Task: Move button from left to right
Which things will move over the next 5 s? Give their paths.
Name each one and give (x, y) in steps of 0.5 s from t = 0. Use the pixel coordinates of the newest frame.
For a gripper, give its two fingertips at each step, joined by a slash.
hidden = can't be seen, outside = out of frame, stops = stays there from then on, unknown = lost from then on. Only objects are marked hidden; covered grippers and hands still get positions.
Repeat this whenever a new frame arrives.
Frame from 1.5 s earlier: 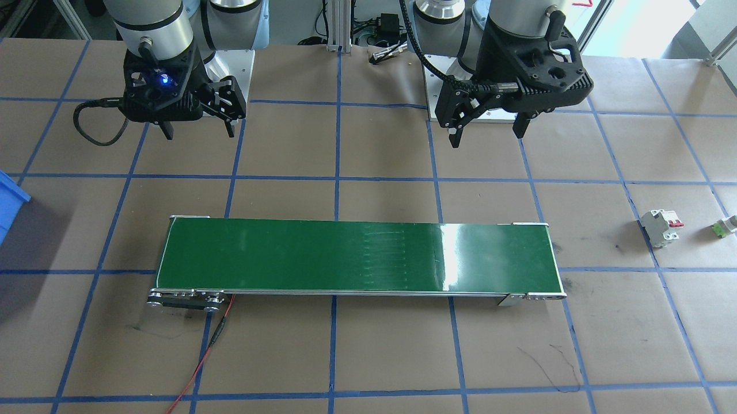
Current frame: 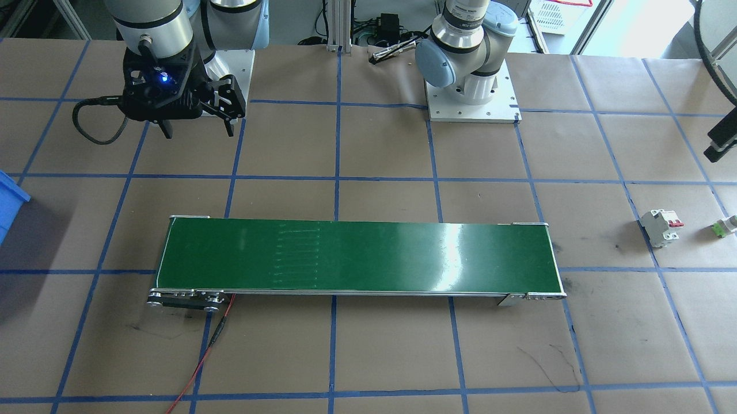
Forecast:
green push button: (724, 228) (724, 228) (724, 228) (724, 228) (724, 228) (724, 228) (729, 226) (734, 224) (696, 221) (656, 218) (616, 216)
robot's left gripper: outside/(710, 156) outside outside/(736, 204) outside/(731, 217) outside/(719, 221) outside/(718, 224) (728, 224)/(724, 224) (736, 222)/(736, 222) outside outside (617, 208)/(617, 209)

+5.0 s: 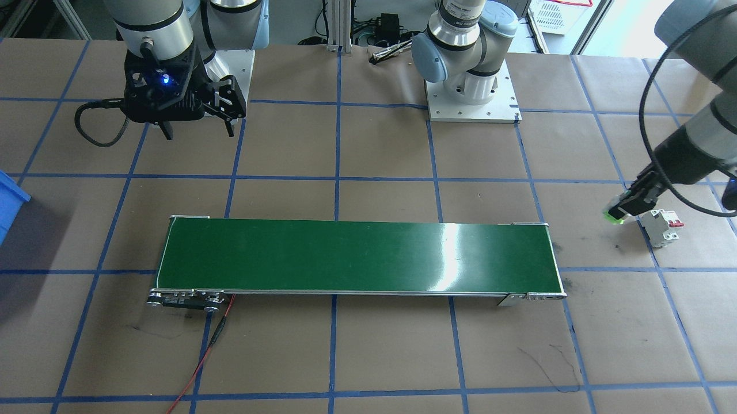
green push button: (617, 215) (577, 227) (538, 239) (519, 245) (515, 248) (499, 248) (472, 248) (441, 247) (410, 246) (379, 246) (348, 246)
robot's left gripper: (622, 209)/(622, 209) (536, 218)/(536, 218) (525, 236)/(525, 236) (517, 246)/(517, 249) (515, 242)/(515, 255) (517, 227)/(518, 265) (518, 227)/(519, 264) (527, 225)/(518, 260) (531, 195)/(497, 219) (538, 132)/(481, 143) (543, 134)/(482, 141)
robot's right gripper: (231, 133)/(173, 136) (231, 133)/(173, 137) (231, 133)/(173, 137) (231, 133)/(173, 137) (231, 133)/(174, 137) (231, 133)/(174, 137) (232, 133)/(175, 137) (238, 147)/(183, 151) (247, 197)/(195, 202) (252, 222)/(202, 227) (272, 225)/(225, 227)

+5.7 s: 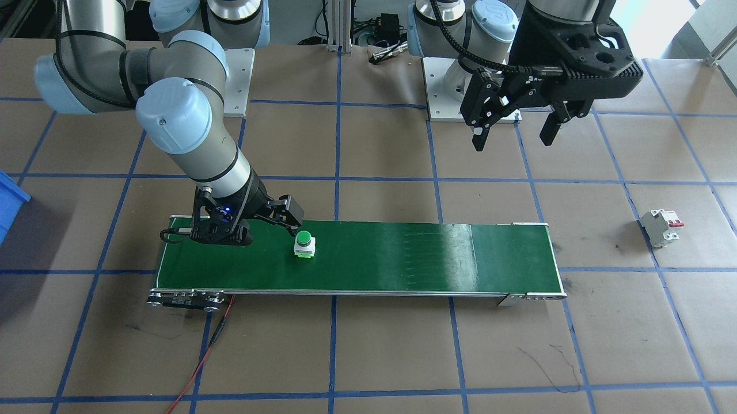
green push button: (304, 245) (271, 245) (186, 233) (101, 222) hidden hidden hidden hidden hidden hidden hidden
robot's right gripper: (294, 232)/(250, 231) (291, 249)/(273, 248) (250, 238)/(250, 238) (142, 227)/(142, 227) outside outside outside outside outside (38, 105)/outside (146, 115)/(80, 123)

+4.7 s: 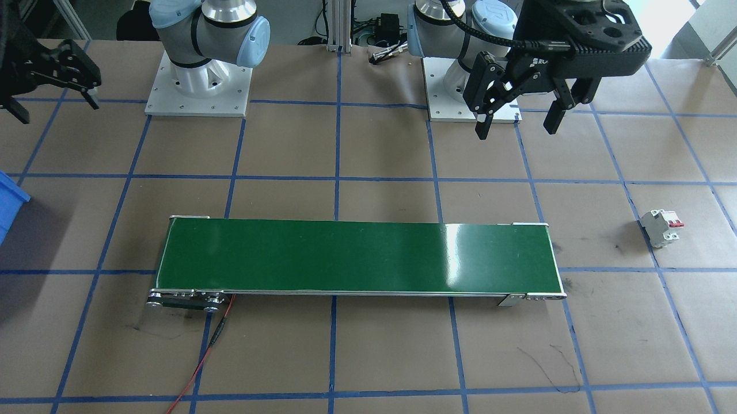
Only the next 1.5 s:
robot's right gripper: (96, 107)/(31, 120) (159, 131)/(92, 134) (187, 152)/(122, 150) (202, 154)/(137, 153)

